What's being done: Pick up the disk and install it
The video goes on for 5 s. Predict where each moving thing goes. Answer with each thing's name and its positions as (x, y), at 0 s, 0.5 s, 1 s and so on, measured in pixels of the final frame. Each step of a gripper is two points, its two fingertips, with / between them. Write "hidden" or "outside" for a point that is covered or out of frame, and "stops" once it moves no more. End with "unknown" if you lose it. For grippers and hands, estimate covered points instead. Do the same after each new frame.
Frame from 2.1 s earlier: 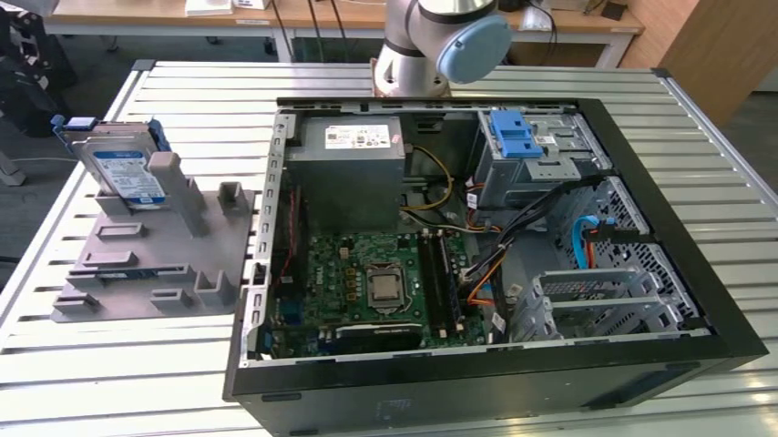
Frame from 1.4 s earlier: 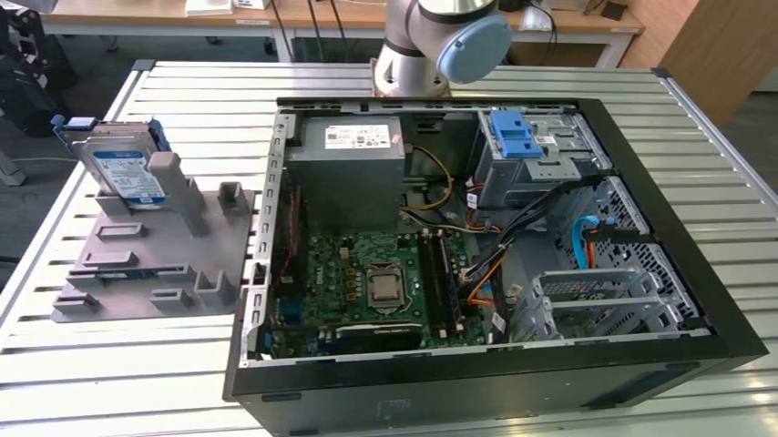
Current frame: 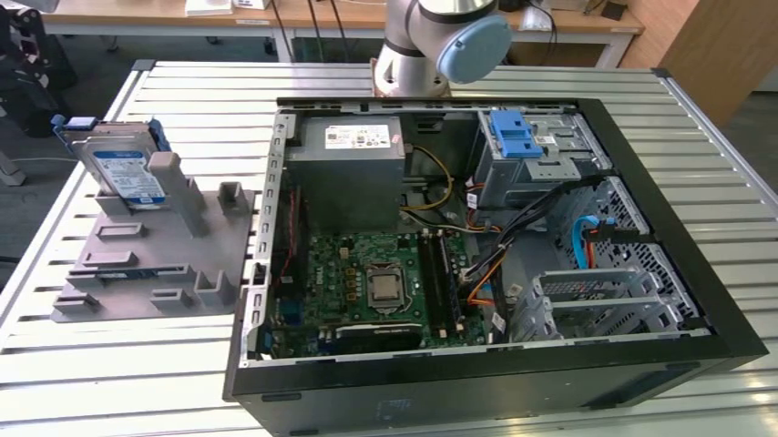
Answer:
black robot gripper: (39, 135)/(67, 86) (40, 135)/(68, 87) (42, 136)/(70, 89) (45, 137)/(73, 92) (52, 139)/(77, 96) (58, 140)/(81, 99) (64, 142)/(85, 103) (68, 143)/(88, 106) (69, 143)/(90, 108) stops

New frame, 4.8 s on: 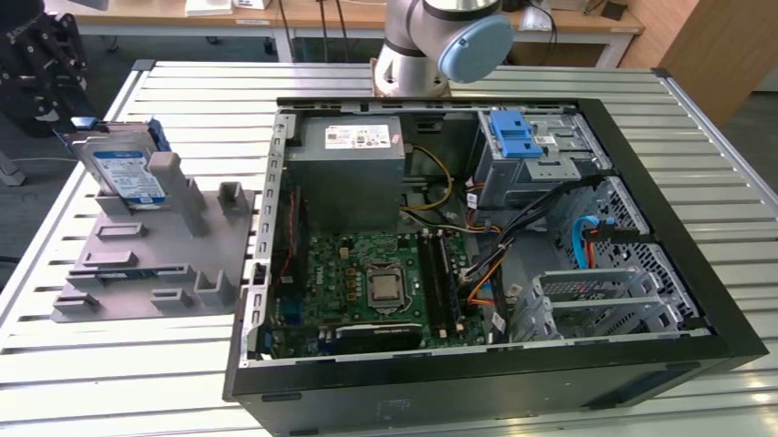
black robot gripper: (69, 143)/(90, 109) (71, 144)/(91, 116) (73, 145)/(92, 122) (75, 147)/(93, 126) (77, 149)/(94, 130) (80, 151)/(94, 134) (82, 153)/(94, 137) (84, 155)/(94, 141) stops

